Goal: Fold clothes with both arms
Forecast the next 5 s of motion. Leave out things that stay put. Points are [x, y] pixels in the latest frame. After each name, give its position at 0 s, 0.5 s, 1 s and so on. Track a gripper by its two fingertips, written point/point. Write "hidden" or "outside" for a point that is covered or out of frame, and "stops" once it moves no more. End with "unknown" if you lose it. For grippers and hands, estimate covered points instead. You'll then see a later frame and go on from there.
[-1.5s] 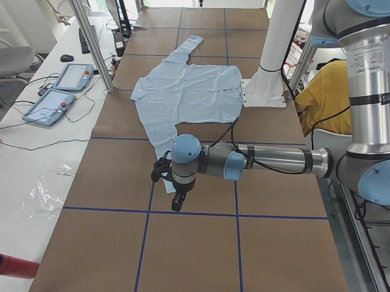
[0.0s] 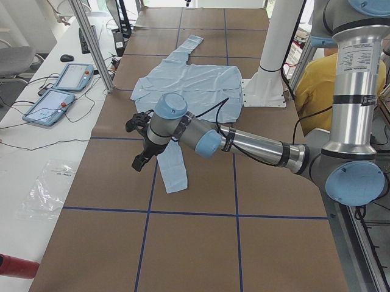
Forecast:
robot's right gripper: [188, 7]/[186, 2] [187, 24]/[187, 19] [189, 34]/[190, 30] [192, 37]/[192, 33] [193, 38]/[194, 34] [193, 36]/[193, 36] [188, 31]/[188, 31] [187, 30]/[187, 29] [188, 35]/[189, 31] [190, 37]/[191, 34] [192, 38]/[192, 35]

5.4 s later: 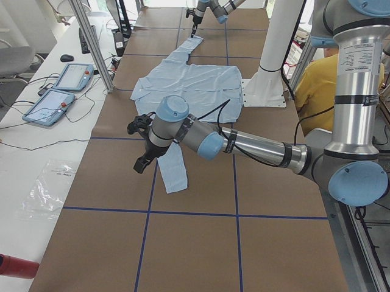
robot's left gripper: [140, 171]/[156, 157] [140, 171]/[156, 157] [140, 171]/[156, 157] [140, 171]/[156, 157] [140, 172]/[156, 158] [140, 172]/[156, 158] [140, 172]/[156, 158] [136, 170]/[152, 156] [143, 184]/[155, 168] [163, 191]/[169, 174] [172, 187]/[177, 173]
robot's right gripper: [192, 38]/[192, 36] [191, 36]/[191, 36] [183, 29]/[183, 29] [172, 34]/[172, 34] [166, 53]/[167, 53] [162, 76]/[162, 76] [164, 88]/[166, 84] [158, 80]/[162, 73] [158, 49]/[162, 43] [169, 28]/[169, 22] [172, 23]/[172, 17]

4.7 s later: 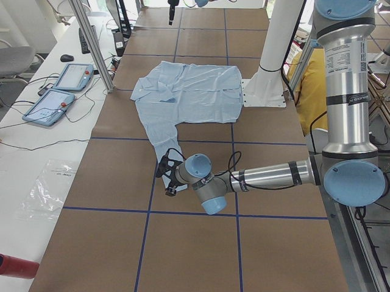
light blue shirt: [183, 105] [183, 105] [183, 105] [183, 105] [183, 105] [183, 104] [184, 102] [185, 99] [187, 96] stops
robot's left gripper: [167, 189]/[173, 174] [174, 186]/[180, 173] [177, 187]/[183, 175] [180, 189]/[186, 177] [182, 189]/[186, 179] [184, 183]/[184, 183] [176, 159]/[176, 159] [159, 113]/[159, 113] [162, 72]/[162, 72] [176, 65]/[176, 65] [184, 71]/[186, 63]

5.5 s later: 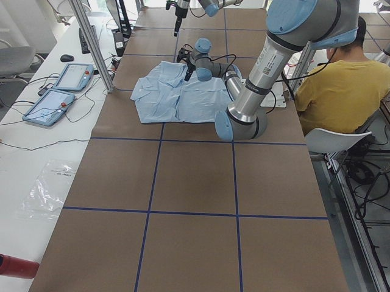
robot's left gripper: [186, 80]/[190, 69] [173, 90]/[181, 80] [163, 98]/[174, 88] [163, 99]/[173, 89] [163, 99]/[173, 89] [163, 99]/[173, 89] [163, 98]/[173, 88] [170, 97]/[178, 86] [194, 100]/[199, 87] [218, 111]/[219, 98] [227, 118]/[227, 108]
robot's right gripper: [175, 36]/[177, 31] [171, 56]/[172, 49] [165, 75]/[166, 65] [169, 85]/[169, 73] [175, 86]/[173, 74] [176, 82]/[173, 70] [168, 59]/[164, 47] [178, 49]/[177, 39] [192, 53]/[194, 47] [205, 58]/[207, 53] [208, 58]/[210, 53]

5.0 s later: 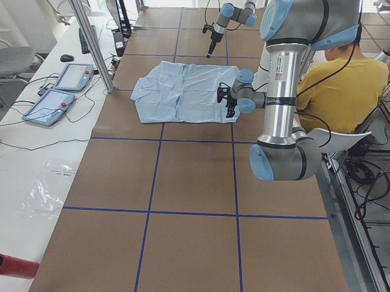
robot's left gripper: [227, 118]/[227, 107] [230, 120]/[230, 114] [232, 122]/[232, 116] [233, 120]/[233, 118] [233, 117]/[233, 117] [233, 115]/[233, 115] [233, 112]/[233, 112] stops
robot's right gripper: [208, 58]/[210, 53] [208, 58]/[210, 53] [208, 58]/[210, 53] [208, 58]/[210, 53] [211, 60]/[214, 55] [220, 66]/[223, 61] [226, 67]/[228, 61] [231, 68]/[233, 62] [233, 68]/[234, 63] stops

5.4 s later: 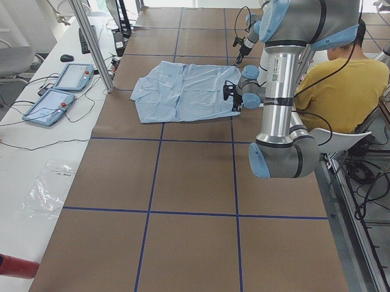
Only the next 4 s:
robot's left gripper: [233, 111]/[233, 111] [234, 105]/[234, 105] [240, 90]/[240, 89] [245, 71]/[245, 71] [215, 75]/[215, 75] [187, 81]/[187, 81] [171, 98]/[171, 98] [166, 109]/[166, 109] [166, 108]/[167, 102]
robot's right gripper: [234, 67]/[234, 67] [232, 63]/[232, 63] [236, 47]/[236, 47] [235, 35]/[235, 35] [213, 29]/[213, 29] [186, 38]/[186, 38] [174, 50]/[174, 50] [171, 53]/[171, 53] [170, 54]/[171, 52]

